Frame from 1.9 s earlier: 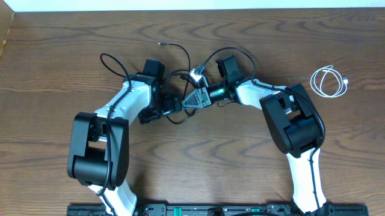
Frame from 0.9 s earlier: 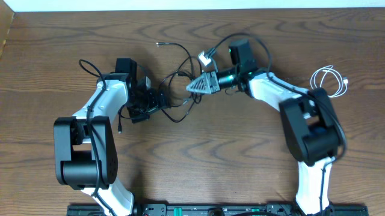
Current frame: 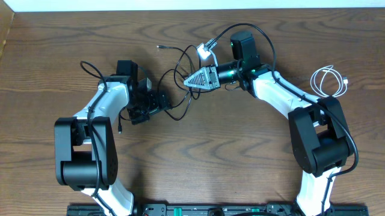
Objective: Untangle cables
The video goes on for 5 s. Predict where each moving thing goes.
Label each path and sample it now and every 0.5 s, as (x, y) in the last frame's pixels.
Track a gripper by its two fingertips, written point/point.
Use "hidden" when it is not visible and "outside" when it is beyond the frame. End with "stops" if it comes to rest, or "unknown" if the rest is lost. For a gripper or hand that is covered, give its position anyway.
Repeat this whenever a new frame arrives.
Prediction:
long black cable: (186, 71) (187, 71) (185, 74) (185, 79) (186, 80) (185, 80) (185, 80) (195, 67) (205, 54) (220, 42) (251, 40)
short black cable: (176, 95) (177, 96) (175, 96) (175, 99) (176, 100) (176, 101) (176, 101) (178, 102) (180, 104) stops
robot's left gripper: (149, 116)/(171, 107) (150, 115)/(170, 106) (146, 115)/(166, 106) (148, 115)/(158, 110) (153, 115)/(154, 115) (153, 114)/(154, 113) (152, 113)/(160, 109) (150, 113)/(164, 106) (145, 110)/(158, 104) (141, 110)/(154, 104) (139, 110)/(153, 104)
robot's right gripper: (185, 83)/(185, 83) (186, 83)/(186, 83) (182, 87)/(182, 87) (182, 101)/(182, 101) (185, 103)/(185, 103) (185, 104)/(185, 104) (186, 104)/(186, 104) (176, 97)/(176, 97) (182, 69)/(182, 69) (208, 38)/(208, 38) (229, 28)/(229, 28)

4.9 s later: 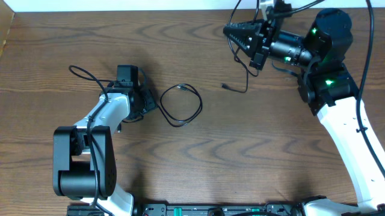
long black cable: (244, 40) (282, 43) (316, 77) (321, 77) (325, 59) (330, 41) (331, 56) (336, 90) (337, 92) (337, 93) (338, 95)
robot's left gripper: (139, 110)/(153, 104) (138, 110)/(152, 104) (138, 110)/(152, 104) (138, 110)/(152, 104) (137, 109)/(151, 103) (137, 109)/(151, 103) (137, 109)/(151, 103) (137, 109)/(151, 103) (137, 109)/(151, 103) (137, 109)/(151, 103) (131, 110)/(154, 100)
robot's right gripper: (225, 31)/(225, 31) (287, 9)/(287, 9) (351, 58)/(351, 58) (366, 89)/(366, 89) outside (352, 52)/(352, 52) (345, 86)/(355, 93) (343, 76)/(369, 93) (362, 69)/(362, 69) (334, 103)/(334, 103) (330, 87)/(333, 89)

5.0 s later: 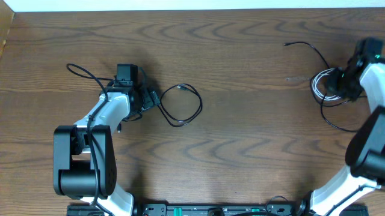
short black cable: (181, 105) (181, 105) (181, 105) (181, 105) (181, 105) (181, 105) (181, 105) (180, 105) (179, 105) (174, 105) (167, 106)
robot's left gripper: (131, 110)/(154, 100) (131, 110)/(154, 100) (131, 110)/(154, 100) (131, 110)/(154, 100) (131, 110)/(154, 100) (131, 110)/(154, 100) (131, 110)/(154, 100) (131, 111)/(154, 100) (157, 110)/(158, 109) (158, 123)/(159, 122) (158, 125)/(159, 125)
robot's right gripper: (330, 87)/(333, 89) (291, 58)/(293, 59) (263, 58)/(266, 59) (258, 61)/(262, 61) (235, 70)/(238, 70) (211, 92)/(218, 91) (195, 104)/(205, 103) (193, 107)/(202, 106) (190, 107)/(200, 106) (179, 105)/(189, 104) (174, 107)/(181, 106)

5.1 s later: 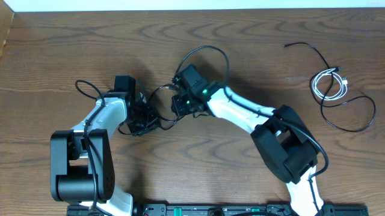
short black cable: (167, 106) (165, 106) (162, 107) (161, 107) (160, 108) (159, 110) (159, 112) (158, 111) (161, 110) stops
robot's left gripper: (158, 125)/(159, 125) (158, 125)/(159, 125) (156, 125)/(156, 125) (155, 125)/(156, 125) (154, 125)/(155, 125) (154, 126)/(155, 125) (154, 126)/(155, 125) (149, 125)/(150, 124) (152, 125)/(153, 124) (155, 121)/(156, 120) (146, 128)/(147, 127)
robot's right gripper: (172, 109)/(179, 107) (172, 109)/(181, 106) (174, 110)/(177, 109) (174, 111)/(174, 111) (170, 116)/(170, 116) (169, 119)/(169, 119) (169, 123)/(169, 123) (170, 122)/(170, 122) (173, 116)/(182, 113) (182, 110)/(190, 111) (184, 122)/(185, 122)

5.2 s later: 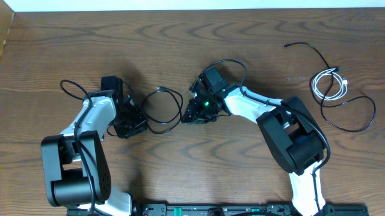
short black cable: (162, 109) (162, 109) (162, 109) (162, 109) (162, 109) (162, 109) (162, 109) (162, 109) (161, 108) (162, 104) (177, 92)
robot's left gripper: (144, 128)/(145, 128) (143, 128)/(144, 128) (144, 128)/(145, 128) (144, 128)/(145, 128) (144, 128)/(145, 128) (144, 128)/(145, 127) (144, 125)/(144, 125) (144, 124)/(145, 124) (147, 125)/(148, 124) (154, 121)/(155, 120) (150, 110)/(152, 108)
robot's right gripper: (183, 121)/(186, 122) (174, 121)/(184, 122) (176, 127)/(182, 127) (172, 122)/(180, 122) (167, 123)/(173, 121) (167, 123)/(170, 120) (167, 123)/(170, 120) (166, 119)/(170, 117) (162, 110)/(166, 111) (165, 109)/(165, 109) (181, 88)/(181, 88)

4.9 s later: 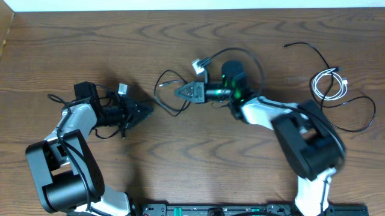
short black cable: (172, 94) (196, 85) (227, 84) (259, 82) (277, 84) (278, 86) (278, 86) (284, 83) (293, 81) (297, 78) (297, 76)
robot's left gripper: (151, 111)/(152, 108) (150, 110)/(151, 108) (153, 114)/(155, 111) (156, 117)/(159, 115) (155, 118)/(158, 116) (154, 119)/(157, 117) (159, 128)/(163, 126) (160, 126)/(164, 124) (152, 124)/(158, 122) (139, 128)/(164, 119) (139, 128)/(164, 119)
robot's right gripper: (176, 92)/(176, 92) (198, 66)/(198, 66) (234, 11)/(234, 11) (280, 50)/(280, 50) (291, 62)/(310, 62) (279, 61)/(304, 62) (253, 82)/(253, 82) (239, 95)/(239, 95) (271, 87)/(271, 87) (264, 81)/(264, 81) (217, 88)/(240, 81)

